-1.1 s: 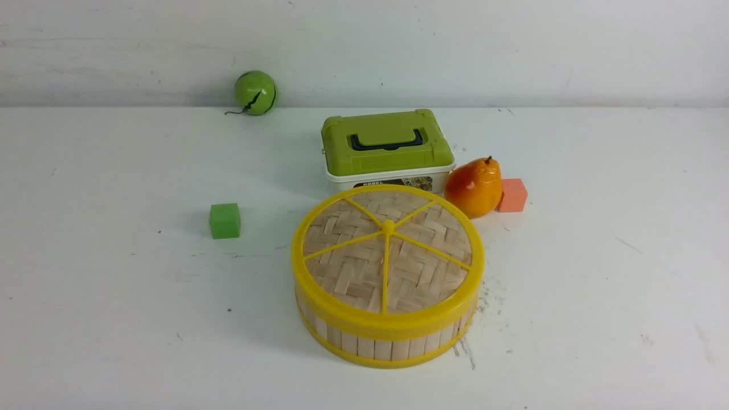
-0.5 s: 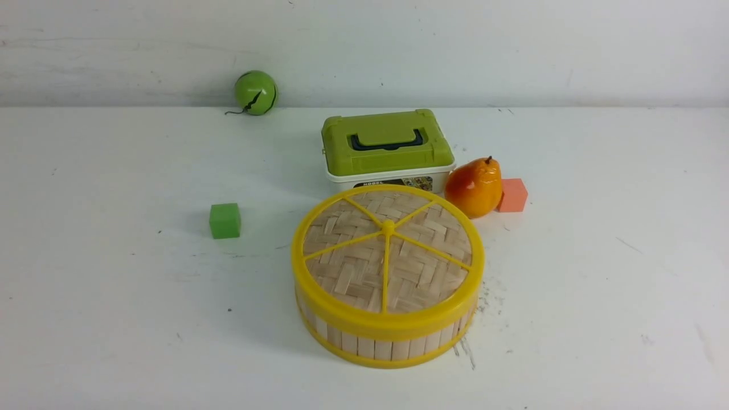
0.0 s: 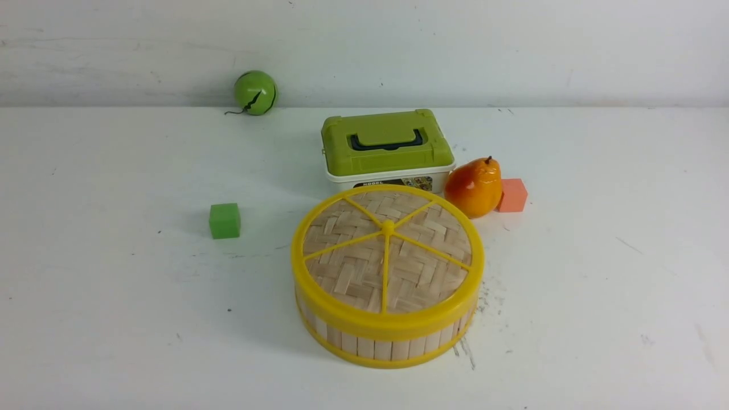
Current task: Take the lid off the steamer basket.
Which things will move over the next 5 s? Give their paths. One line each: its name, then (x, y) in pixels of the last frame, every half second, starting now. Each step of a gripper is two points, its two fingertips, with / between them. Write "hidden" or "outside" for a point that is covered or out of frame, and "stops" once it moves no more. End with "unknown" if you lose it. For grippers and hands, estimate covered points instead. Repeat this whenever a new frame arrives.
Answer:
woven steamer lid with yellow rim: (388, 257) (388, 257) (388, 257) (388, 257) (388, 257) (388, 257) (388, 257) (457, 239) (549, 214) (587, 270) (582, 297)
robot's right gripper: outside outside outside outside (673, 309)/(674, 308) (477, 201)/(485, 196) (380, 216)/(407, 202) (386, 229)/(394, 225) (482, 130)/(492, 126) (594, 251)/(604, 249) (573, 271)/(595, 268)

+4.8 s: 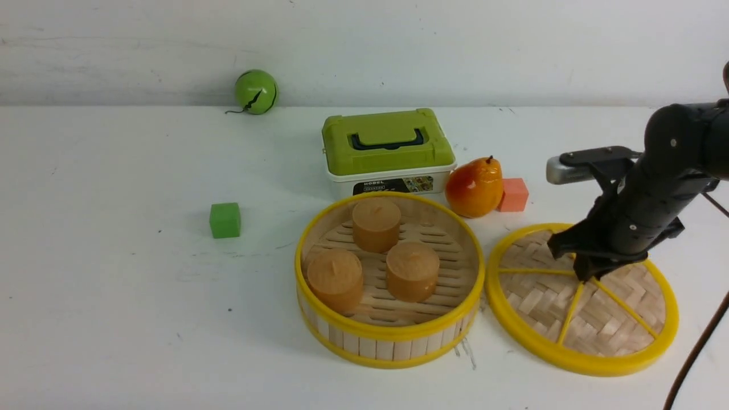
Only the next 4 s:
robot's right gripper: (580, 273)/(591, 271) (585, 184)/(611, 182) (718, 182)/(718, 182) outside outside outside outside stops

